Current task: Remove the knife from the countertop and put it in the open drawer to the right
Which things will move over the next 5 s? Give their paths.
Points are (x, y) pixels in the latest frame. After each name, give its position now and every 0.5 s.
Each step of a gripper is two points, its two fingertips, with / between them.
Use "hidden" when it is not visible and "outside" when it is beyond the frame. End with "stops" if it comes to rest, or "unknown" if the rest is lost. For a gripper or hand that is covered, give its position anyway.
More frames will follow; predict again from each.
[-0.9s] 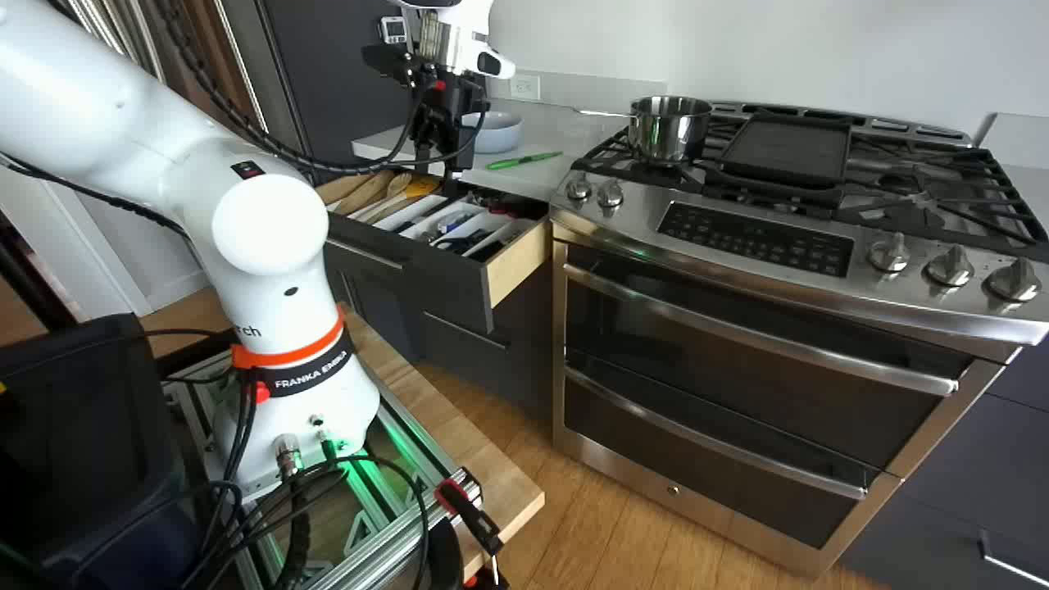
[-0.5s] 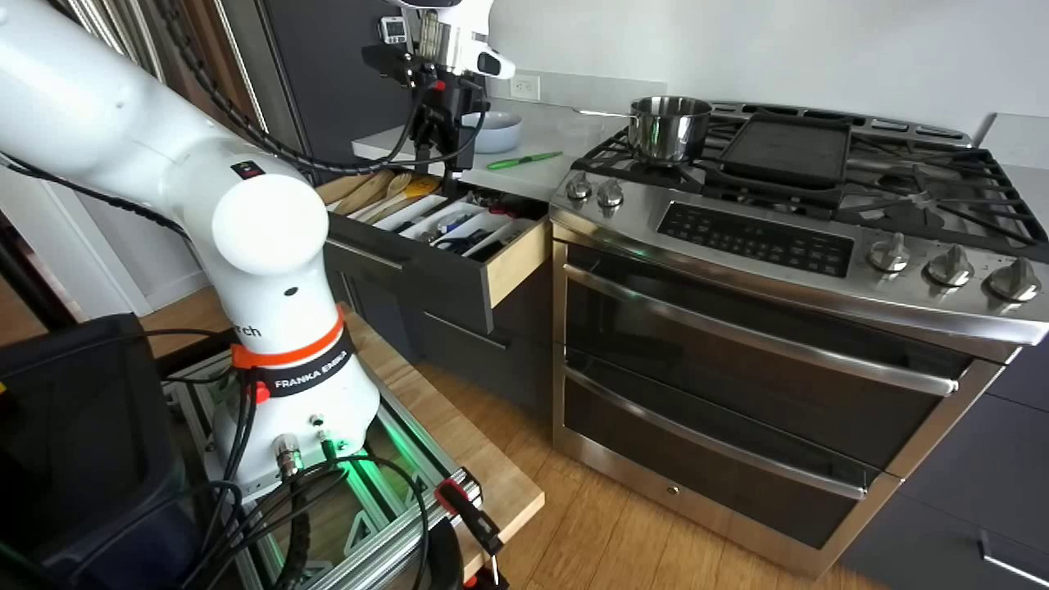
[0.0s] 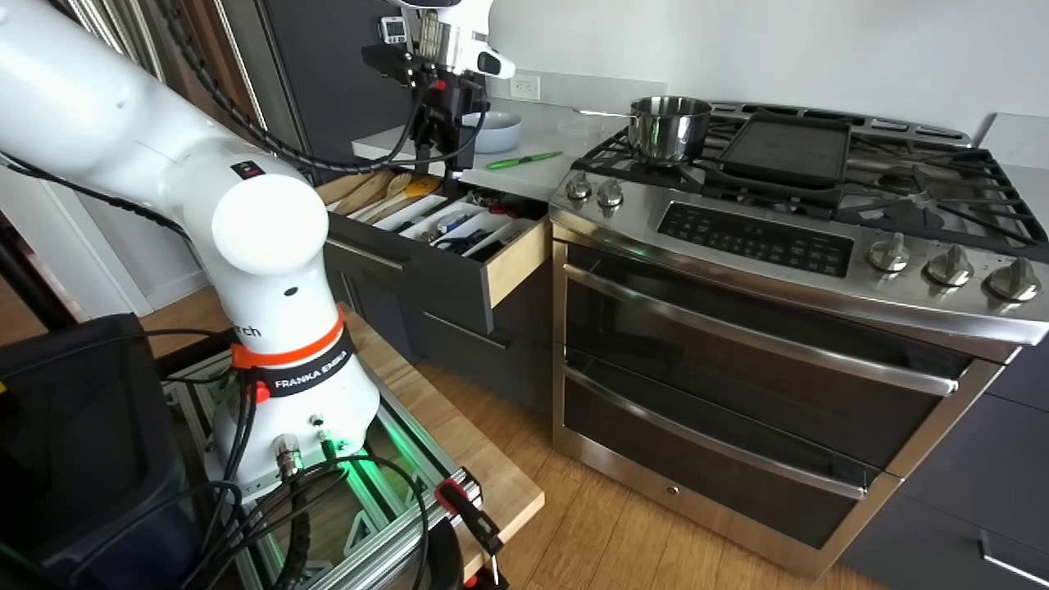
green knife: (523, 159) (523, 159) (523, 159) (523, 159) (523, 159) (523, 159) (523, 159) (523, 159) (523, 160) (529, 162) (500, 158)
gripper: (450, 193)/(423, 175) (468, 161)/(442, 149) (498, 148)/(478, 137) (501, 148)/(481, 136) (502, 149)/(482, 137) (512, 155)/(495, 144) (513, 161)/(498, 150) (515, 171)/(501, 161) (513, 171)/(505, 165) (512, 172)/(508, 169) (480, 163)/(475, 161)

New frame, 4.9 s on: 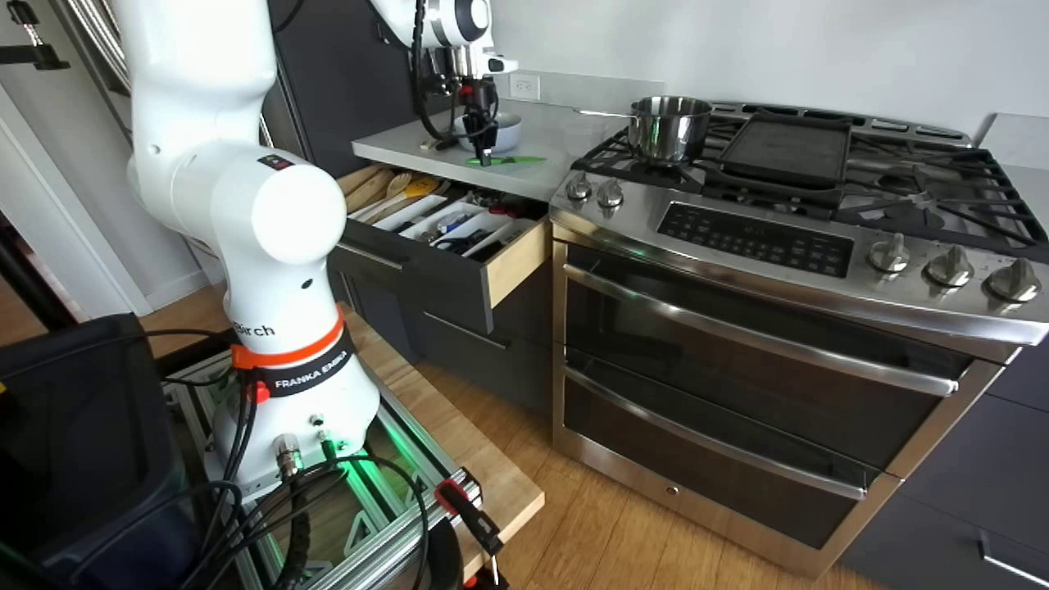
green knife: (505, 159) (469, 153) (466, 160) (466, 169) (469, 195) (473, 222) (485, 232) (490, 241) (490, 247) hidden hidden
gripper: (487, 165)/(482, 164) (450, 156)/(446, 156) (448, 171)/(443, 171) (449, 172)/(444, 172) (444, 200)/(439, 200) (455, 225)/(450, 227) (472, 235)/(466, 236) (482, 248)/(475, 250) (486, 253)/(476, 255) (488, 218)/(464, 222) (462, 152)/(436, 156)

